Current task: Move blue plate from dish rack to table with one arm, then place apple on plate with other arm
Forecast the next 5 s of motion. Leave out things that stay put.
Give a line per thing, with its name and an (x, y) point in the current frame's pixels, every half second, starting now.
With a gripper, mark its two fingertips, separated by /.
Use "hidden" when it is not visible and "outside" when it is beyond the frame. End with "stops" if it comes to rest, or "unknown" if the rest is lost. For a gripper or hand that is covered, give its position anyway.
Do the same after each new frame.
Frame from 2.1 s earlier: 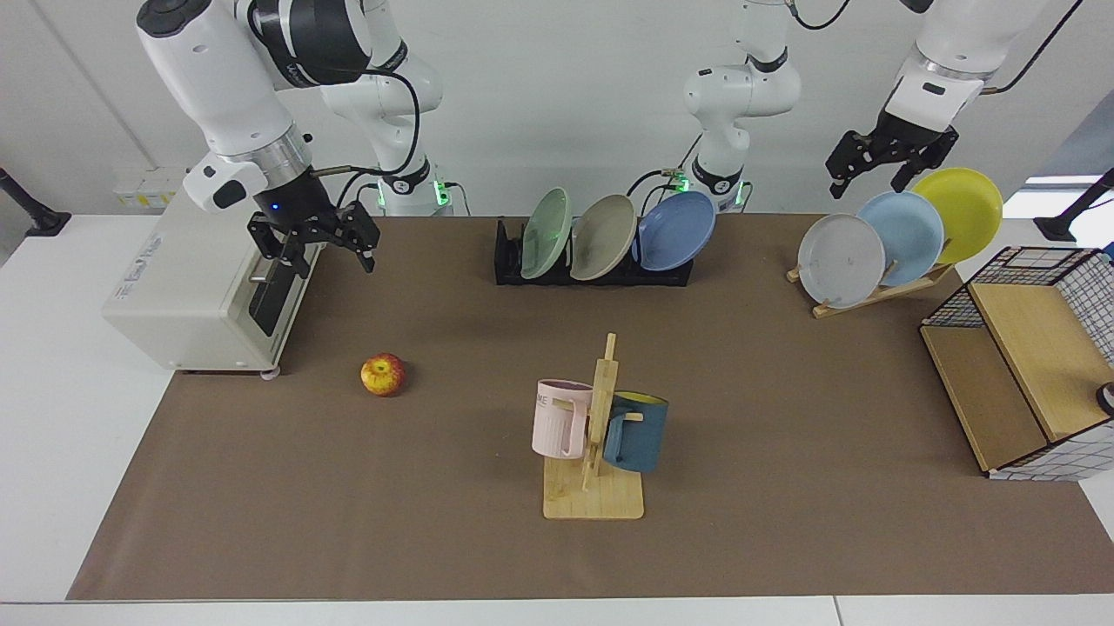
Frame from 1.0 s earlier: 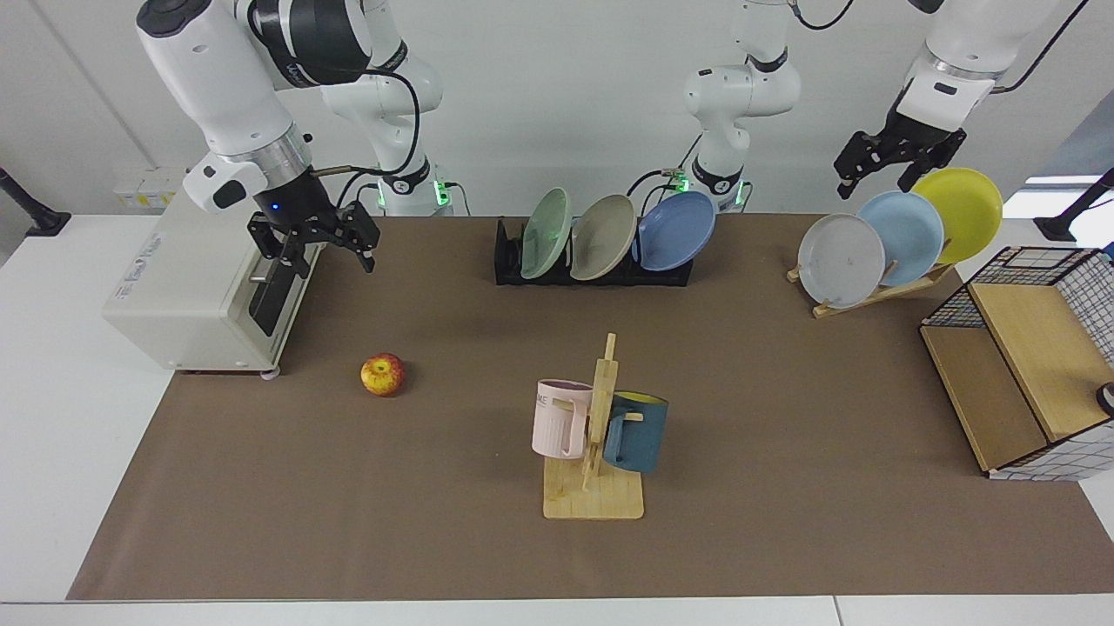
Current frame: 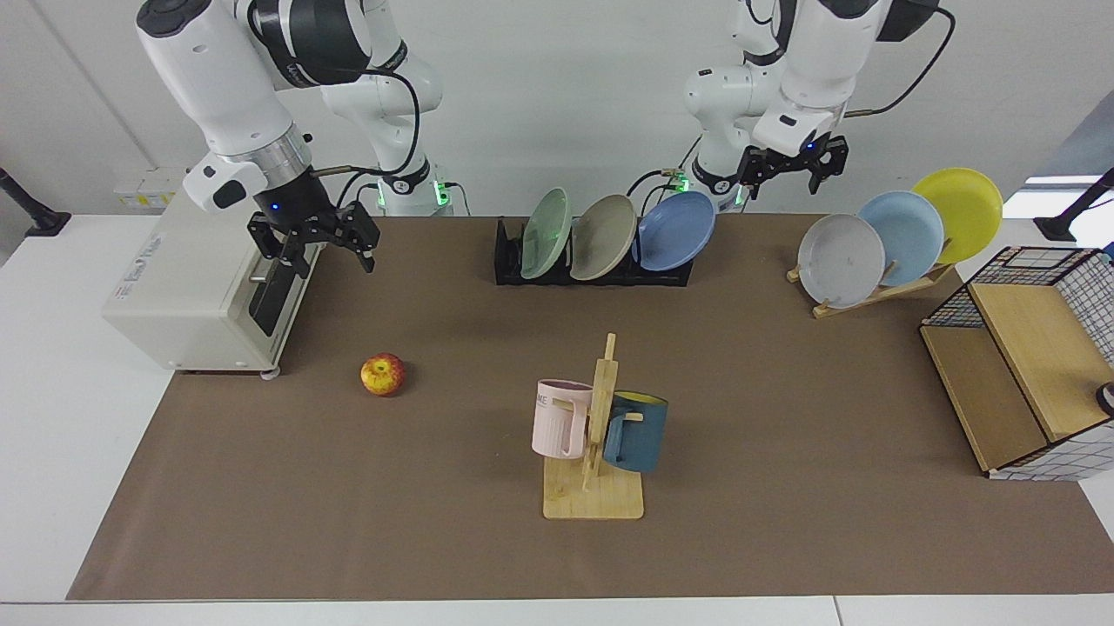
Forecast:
blue plate: (675, 231) (675, 231) (675, 231) (675, 231) (675, 233) (677, 234) (687, 225) (699, 245) (678, 295) (618, 331) (597, 335)
robot's left gripper: (756, 197)/(811, 191) (707, 210)/(755, 203) (692, 217)/(737, 212) (698, 224)/(734, 220) (702, 231)/(726, 229) (712, 227)/(716, 227) (718, 203)/(722, 202) (749, 250)/(753, 249) (711, 286)/(715, 286) (658, 326)/(661, 326) (627, 324)/(630, 324)
robot's right gripper: (311, 276)/(370, 270) (311, 276)/(370, 270) (311, 276)/(370, 270) (311, 276)/(370, 270) (310, 276)/(369, 270) (284, 273)/(345, 272) (329, 310)/(384, 310) (350, 349)/(401, 349) (355, 378)/(403, 379) (361, 383)/(408, 384) (370, 385)/(407, 385)

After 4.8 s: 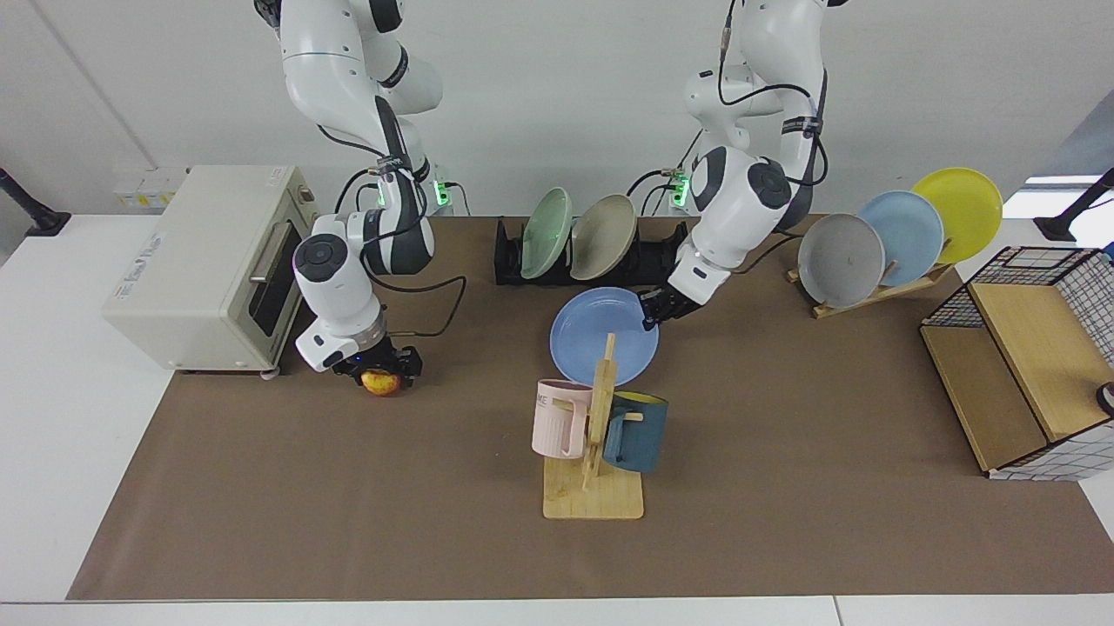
blue plate: (604, 337) (580, 329) stops
red-yellow apple: (383, 374) (378, 370) (362, 339) (369, 325) (394, 325) (483, 328) (553, 343) (576, 338) (583, 331) stops
robot's left gripper: (631, 326)/(635, 326) (621, 322)/(624, 322) (617, 324)/(625, 324) (618, 323)/(660, 319) (660, 301)/(706, 291) (723, 283)/(770, 268) (765, 273)/(814, 259) (864, 247)/(915, 239) (864, 239)/(918, 235) (835, 232)/(892, 231) (845, 223)/(904, 222)
robot's right gripper: (370, 384)/(407, 385) (365, 381)/(403, 381) (345, 339)/(386, 340) (346, 335)/(388, 337) (400, 334)/(440, 338) (468, 334)/(506, 342) (539, 349)/(575, 359) (562, 345)/(596, 356) (565, 333)/(601, 345) (538, 326)/(584, 341) (421, 325)/(475, 332)

